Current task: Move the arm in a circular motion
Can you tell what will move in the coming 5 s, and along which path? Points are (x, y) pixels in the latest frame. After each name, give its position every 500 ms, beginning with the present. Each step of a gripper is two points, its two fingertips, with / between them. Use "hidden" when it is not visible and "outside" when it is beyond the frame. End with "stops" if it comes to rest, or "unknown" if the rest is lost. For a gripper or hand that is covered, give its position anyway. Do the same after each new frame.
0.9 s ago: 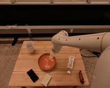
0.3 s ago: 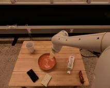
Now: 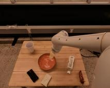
robot's right gripper: (50, 58)/(57, 49) (50, 58)/(57, 49) (50, 58)/(57, 49) (48, 56)/(55, 47) (39, 53)/(44, 43) (30, 60)/(33, 48) (33, 70)/(36, 56) (46, 74)/(51, 60) (61, 68)/(67, 58) (65, 57)/(72, 48) (58, 50)/(63, 41)

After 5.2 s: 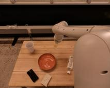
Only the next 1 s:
robot's right gripper: (55, 49)/(59, 40) (42, 52)/(45, 42) (35, 61)/(35, 49)

